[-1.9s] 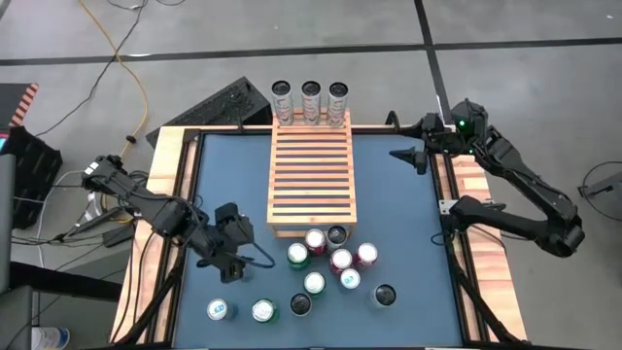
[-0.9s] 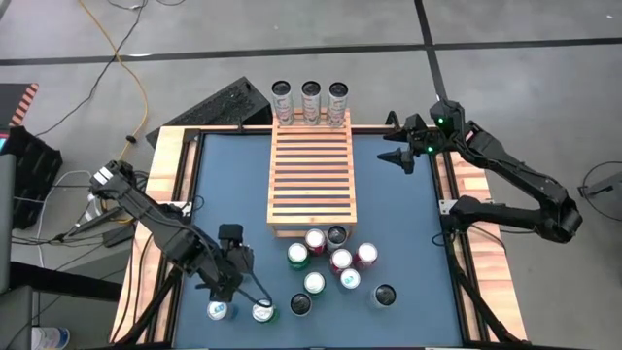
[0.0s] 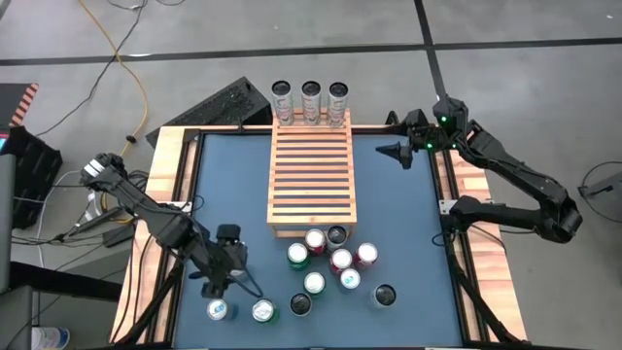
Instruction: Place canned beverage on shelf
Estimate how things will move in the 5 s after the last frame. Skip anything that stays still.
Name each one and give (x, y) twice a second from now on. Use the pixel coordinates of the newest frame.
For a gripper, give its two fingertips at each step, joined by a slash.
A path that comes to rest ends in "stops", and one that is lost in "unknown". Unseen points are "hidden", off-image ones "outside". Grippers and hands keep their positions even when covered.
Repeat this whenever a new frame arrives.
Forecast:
blue and silver slim can: hidden (240, 267) (240, 267) (240, 267) (240, 267) (241, 267) (246, 256) (250, 228) (253, 196) (269, 159) (282, 137)
robot's left gripper: (243, 259)/(237, 282) (246, 256)/(237, 277) (244, 256)/(234, 277) (243, 255)/(231, 275) (246, 256)/(235, 275) (246, 258)/(237, 273) (253, 245)/(251, 261) (247, 219)/(249, 236) (246, 180)/(252, 195) (266, 141)/(270, 158) (274, 121)/(283, 135)

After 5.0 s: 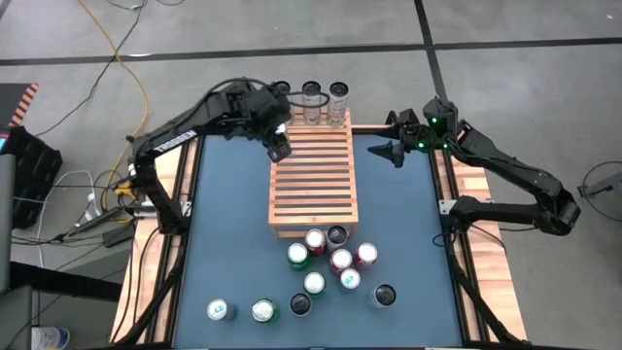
robot's left gripper: (274, 121)/(283, 135) (271, 114)/(282, 124) (275, 116)/(288, 126) (275, 116)/(286, 127) (274, 114)/(286, 126) (275, 114)/(286, 127) (275, 111)/(289, 126) (271, 105)/(285, 121) (275, 136)/(279, 147) (286, 151)/(286, 151) (287, 146)/(287, 146)

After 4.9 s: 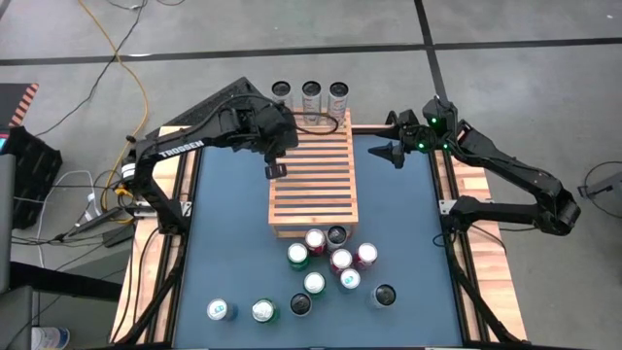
robot's left gripper: (286, 146)/(286, 146) (284, 142)/(284, 142) (281, 135)/(281, 135) (278, 145)/(278, 145) (279, 190)/(279, 192) (292, 231)/(289, 248) (247, 272)/(246, 289) (228, 300)/(227, 318) (232, 295)/(235, 312) (230, 292)/(235, 309) (228, 285)/(238, 313)
robot's right gripper: (368, 149)/(375, 135) (368, 149)/(375, 135) (368, 149)/(375, 135) (368, 149)/(374, 135) (366, 161)/(368, 145) (369, 165)/(369, 148) (370, 181)/(367, 162) (368, 185)/(365, 164) (367, 182)/(365, 161) stops

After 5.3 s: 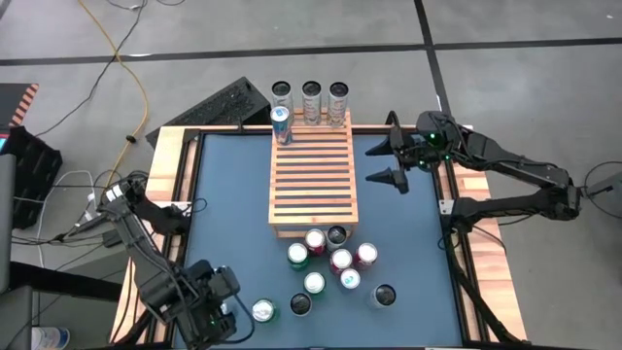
blue and silver slim can: (221, 310) (221, 310) (221, 310) (221, 310) (221, 310) (221, 310) (221, 310) (221, 312) (221, 311) (221, 305) (229, 280)
robot's left gripper: (224, 290)/(235, 317) (211, 283)/(221, 309) (217, 285)/(222, 313) (225, 298)/(230, 326) (217, 295)/(221, 323) (218, 296)/(222, 323) (220, 294)/(222, 323) (224, 298)/(225, 326) (223, 299)/(224, 317) (224, 294)/(226, 311) (232, 264)/(235, 281)
robot's right gripper: (366, 177)/(365, 155) (363, 168)/(366, 147) (363, 157)/(368, 139) stops

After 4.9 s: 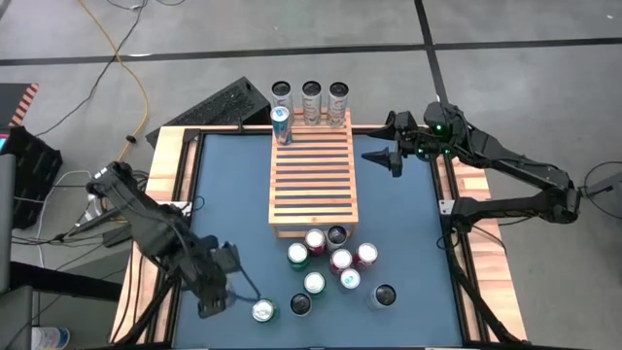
blue and silver slim can: (224, 293) (249, 228) (276, 185) (291, 166) (297, 154) (303, 143) (304, 136) (306, 129) (303, 139) (289, 155) (289, 156)
robot's left gripper: (226, 278)/(229, 295) (254, 211)/(257, 226) (279, 166)/(281, 180) (298, 137)/(298, 154) (303, 134)/(300, 150) (304, 134)/(299, 149) (303, 124)/(300, 142) (308, 118)/(304, 136) (305, 128)/(301, 145) (292, 143)/(287, 159) (291, 149)/(287, 165)

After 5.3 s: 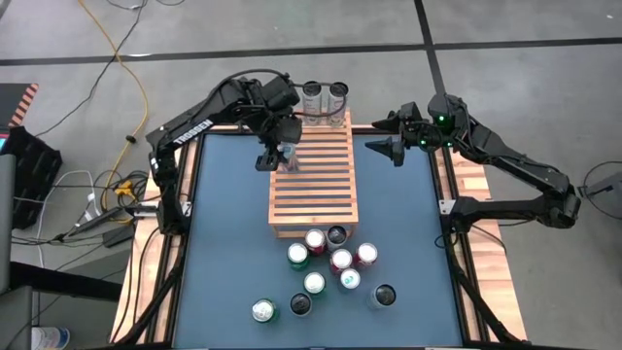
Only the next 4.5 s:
blue and silver slim can: (289, 157) (292, 152) (294, 149) (298, 149) (298, 148) (298, 145) (298, 144) stops
robot's left gripper: (291, 145)/(288, 161) (294, 139)/(292, 156) (294, 137)/(292, 154) (300, 133)/(298, 152) (302, 127)/(299, 148) (307, 118)/(305, 139) (303, 120)/(301, 139) (303, 122)/(301, 136) (309, 126)/(308, 139) (295, 116)/(297, 136)
robot's right gripper: (365, 143)/(372, 126) (365, 143)/(371, 126) (361, 143)/(367, 127) (360, 144)/(367, 127) (360, 143)/(367, 127) (360, 143)/(367, 127) (360, 144)/(367, 127) (360, 144)/(367, 127) (360, 144)/(367, 127) (335, 148)/(340, 128)

